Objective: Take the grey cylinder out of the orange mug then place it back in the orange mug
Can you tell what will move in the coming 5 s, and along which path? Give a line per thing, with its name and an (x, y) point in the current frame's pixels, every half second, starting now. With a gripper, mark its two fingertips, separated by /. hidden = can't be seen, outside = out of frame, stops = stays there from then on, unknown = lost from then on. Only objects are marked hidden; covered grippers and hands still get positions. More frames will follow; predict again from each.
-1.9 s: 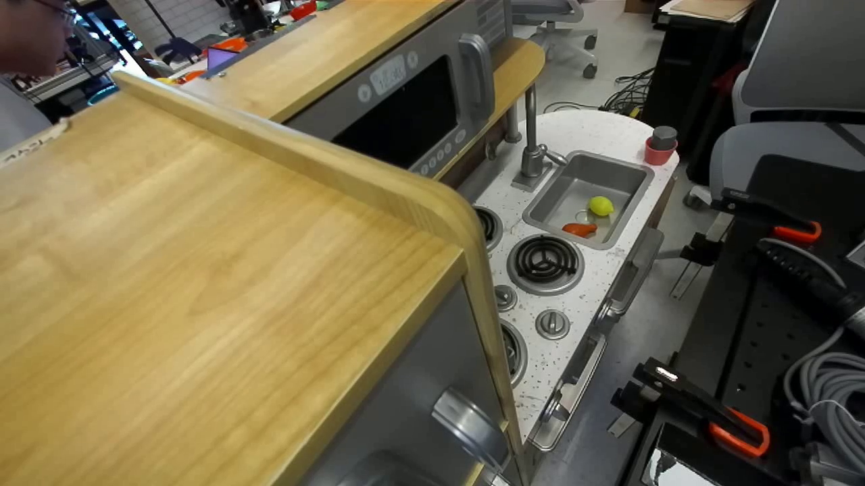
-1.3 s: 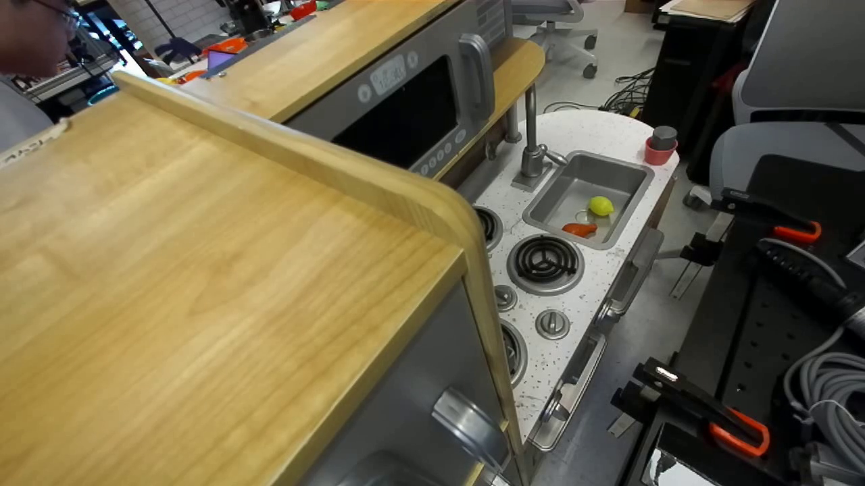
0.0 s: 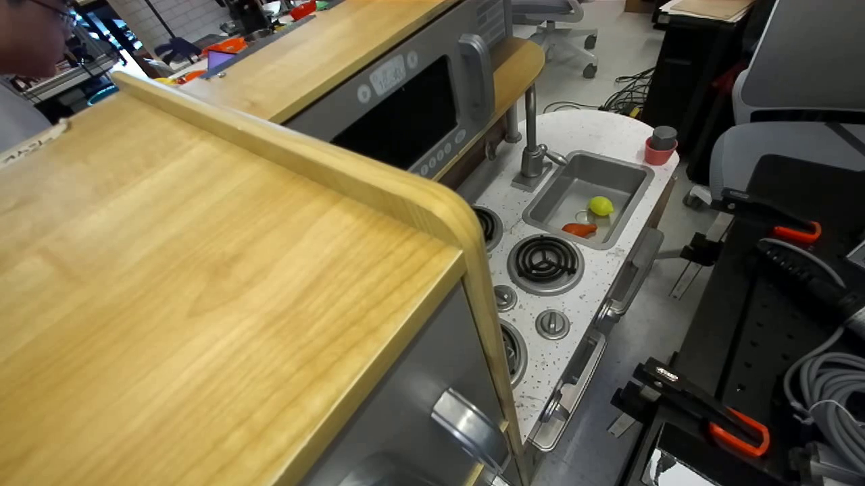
grey cylinder: (661, 143) (661, 143) (661, 143) (661, 143) (661, 143) (661, 143) (661, 143) (661, 143) (657, 141) (647, 134) (637, 128)
orange mug: (660, 151) (660, 151) (660, 151) (660, 151) (660, 151) (660, 151) (660, 151) (660, 151) (657, 151) (646, 150) (636, 148)
gripper: outside (725, 50)/(701, 80) (720, 108)/(698, 137) (740, 83)/(717, 116) (718, 91)/(686, 119) (689, 106)/(654, 130) (680, 115)/(644, 138) (675, 123)/(639, 145) (663, 130)/(646, 141) (663, 123)/(648, 132) (637, 115)/(622, 123)

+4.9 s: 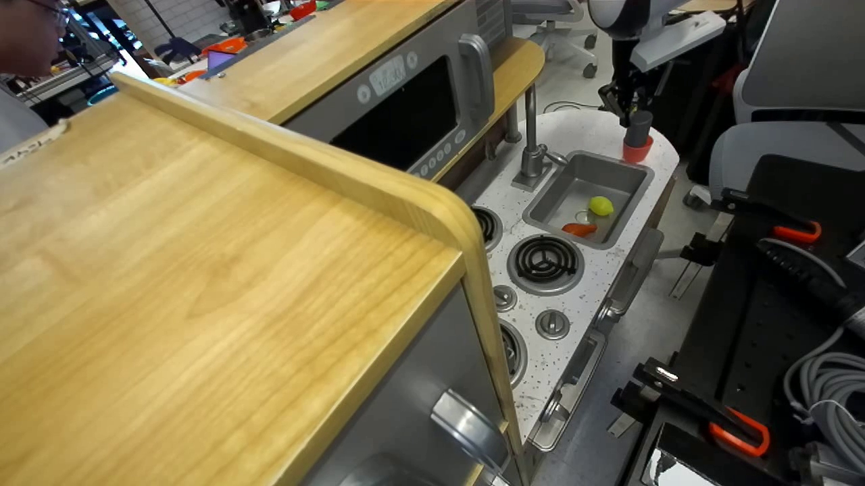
grey cylinder: (638, 128) (628, 124) (617, 121) (605, 130) (615, 143) (622, 143) (632, 141) stops
orange mug: (637, 149) (636, 148) (635, 147) (635, 147) (641, 147) (647, 146) (657, 145) (666, 143) stops
gripper: (640, 116)/(625, 124) (628, 102)/(613, 110) (620, 110)/(605, 118) (605, 120)/(592, 127) (616, 131)/(604, 138) (624, 131)/(611, 137) (631, 132)/(619, 139) (644, 125)/(629, 132) (647, 121)/(612, 134) (648, 114)/(610, 129) (679, 89)/(636, 106)

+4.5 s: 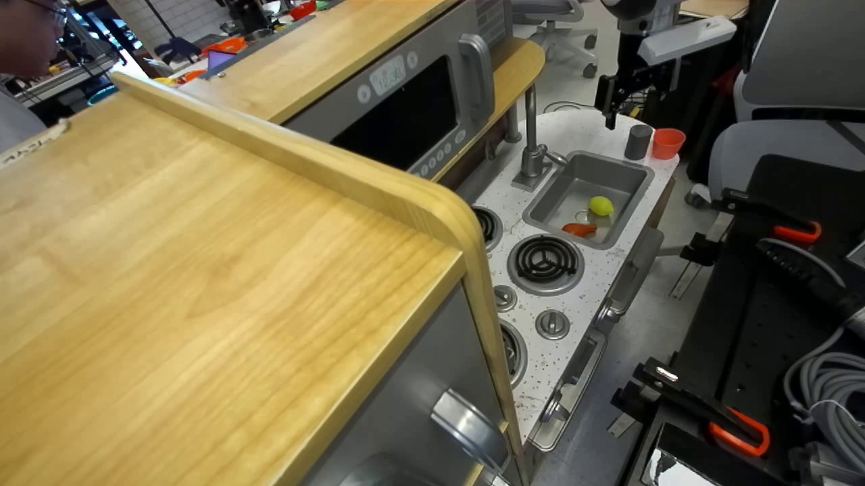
grey cylinder: (638, 142) (638, 142) (638, 142) (638, 142) (626, 138) (623, 138) (621, 138) (614, 128) (612, 115) (642, 105) (675, 107)
gripper: (650, 113)/(612, 127) (679, 88)/(636, 106) (680, 99)/(638, 118) (689, 114)/(645, 132) (668, 111)/(626, 129) (651, 112)/(611, 129) (641, 129)/(611, 143) (624, 131)/(607, 139) (615, 114)/(598, 122) (651, 106)/(632, 115) (687, 108)/(666, 116)

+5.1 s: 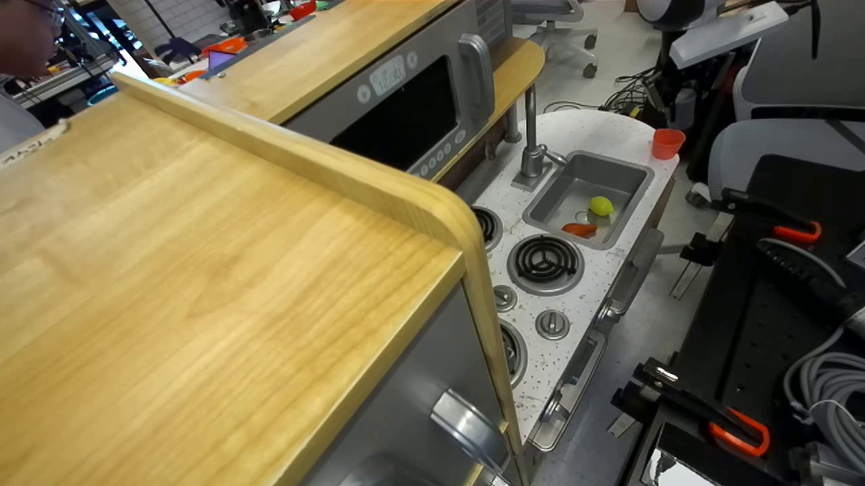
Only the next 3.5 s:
grey cylinder: (684, 108) (689, 111) (680, 120) (668, 126) (665, 138) (662, 138) (654, 139) (654, 139)
gripper: (693, 110)/(671, 119) (700, 113)/(678, 122) (690, 124)/(668, 131) (677, 128)/(656, 134) (684, 128)/(647, 139) (676, 136)/(631, 150) (659, 133)/(614, 147) (660, 121)/(613, 140)

